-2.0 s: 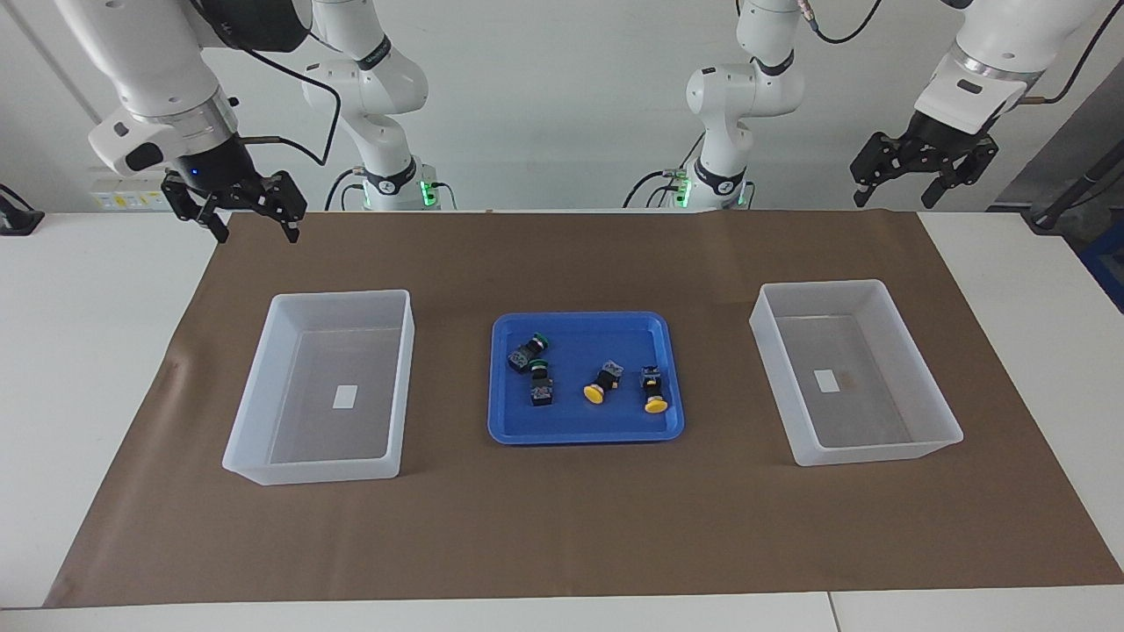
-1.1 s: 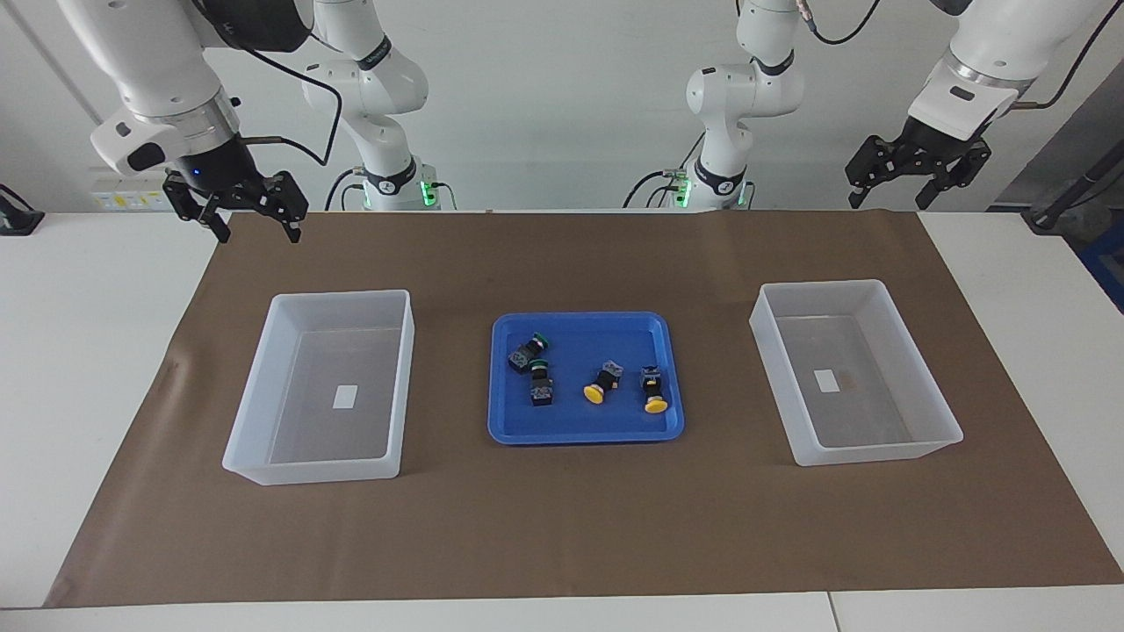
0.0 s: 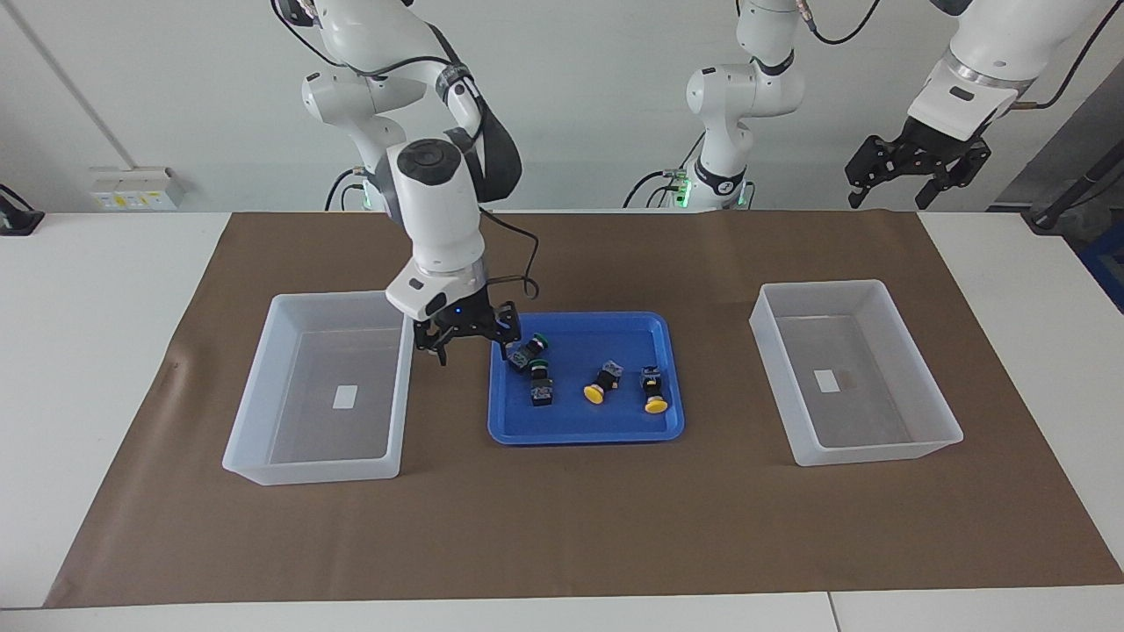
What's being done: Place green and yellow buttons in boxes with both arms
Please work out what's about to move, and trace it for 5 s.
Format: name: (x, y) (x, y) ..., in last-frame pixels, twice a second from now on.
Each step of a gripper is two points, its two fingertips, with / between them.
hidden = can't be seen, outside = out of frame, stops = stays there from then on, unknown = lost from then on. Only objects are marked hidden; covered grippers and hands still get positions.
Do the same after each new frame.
green push button: (541, 383) (541, 383) (541, 383) (541, 383) (472, 349) (358, 374) (329, 390) (321, 398) stops
robot's left gripper: (858, 202)/(921, 202) (858, 202)/(921, 202) (858, 202)/(921, 202) (858, 202)/(921, 202) (858, 202)/(921, 202) (858, 202)/(921, 202) (854, 202)/(917, 202) (771, 238)/(833, 245) (684, 295)/(738, 302) (651, 346)/(701, 351) (629, 372)/(673, 375)
robot's right gripper: (444, 361)/(500, 356) (504, 382)/(554, 373) (517, 396)/(562, 387) (529, 397)/(549, 393) (481, 358)/(506, 356) (347, 381)/(372, 380) (307, 403)/(331, 399) (300, 410)/(341, 404) (318, 389)/(374, 387) (416, 358)/(465, 371) (491, 341)/(532, 360)

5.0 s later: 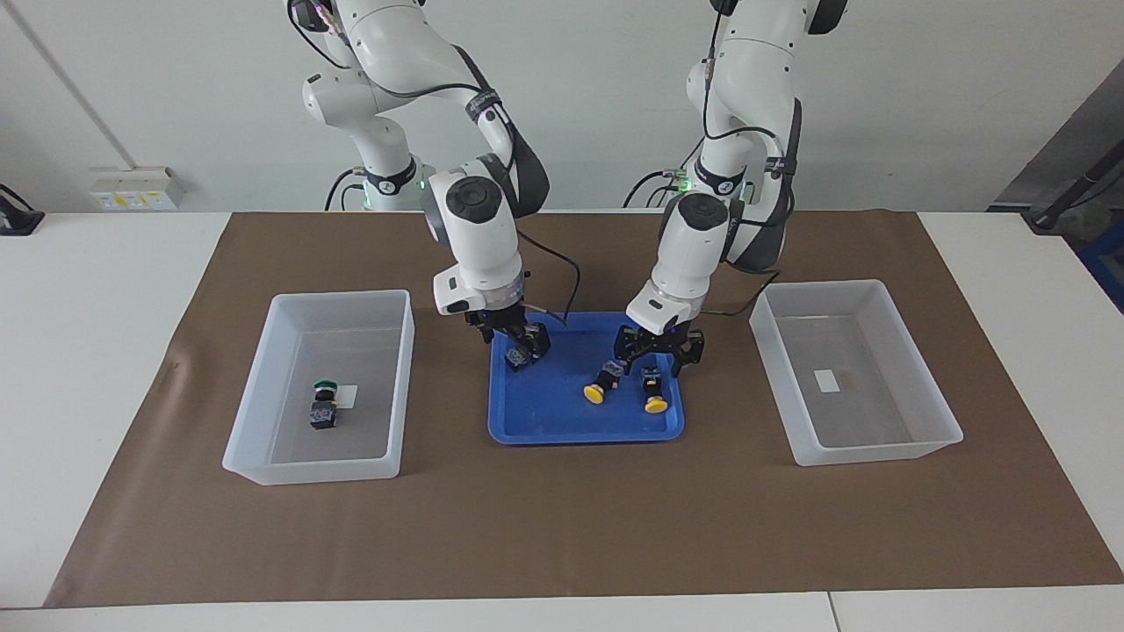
green push button: (527, 353) (527, 353) (528, 352) (531, 352) (533, 353) (531, 352) (496, 352) (358, 354) (348, 355) (352, 359) (357, 363)
yellow push button: (653, 390) (653, 390) (671, 385) (743, 378) (847, 386) (880, 387) (869, 401) (851, 425) stops
robot's left gripper: (629, 373)/(673, 375) (627, 376)/(661, 377) (642, 379)/(658, 379) (717, 362)/(734, 360) (833, 370)/(852, 368) (860, 372)/(878, 370) (842, 408)/(859, 407) (834, 421)/(870, 419) (832, 383)/(888, 382) (734, 371)/(789, 372) (675, 377)/(728, 378)
robot's right gripper: (491, 341)/(532, 360) (510, 346)/(547, 366) (517, 347)/(551, 365) (517, 341)/(551, 360) (516, 340)/(550, 359) (524, 352)/(539, 360) (422, 348)/(442, 351) (332, 356)/(354, 352) (345, 362)/(365, 355) (329, 367)/(374, 353) (300, 365)/(354, 362)

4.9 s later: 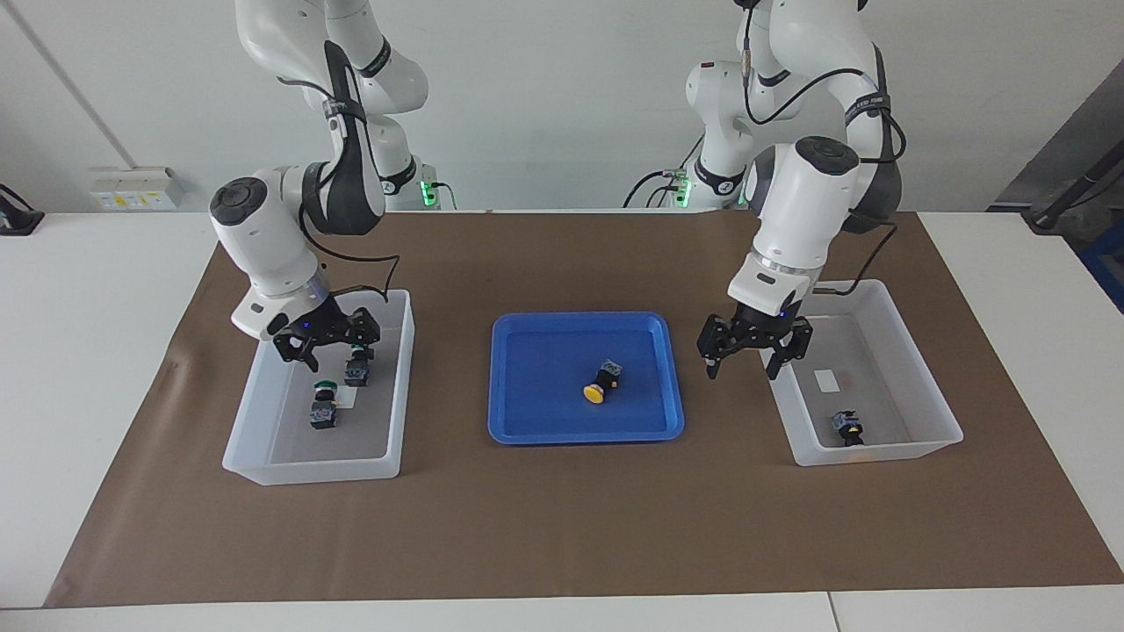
yellow push button: (602, 383) (602, 383) (607, 382) (631, 378) (700, 367) (817, 362) (858, 359) (846, 363) (835, 373) stops
robot's left gripper: (702, 376)/(755, 376) (606, 376)/(656, 382) (579, 374)/(625, 387) (594, 381)/(614, 388) (692, 365)/(716, 369) (809, 362)/(832, 360) (855, 361)/(875, 356) (835, 359)/(853, 353) (824, 376)/(847, 367) (824, 377)/(869, 369) (801, 342)/(855, 343)
robot's right gripper: (310, 366)/(363, 359) (265, 329)/(324, 331) (201, 248)/(265, 253) (218, 246)/(279, 252) (222, 244)/(284, 250) (225, 244)/(286, 250) (224, 244)/(286, 249) (224, 243)/(286, 249) (218, 228)/(281, 234) stops

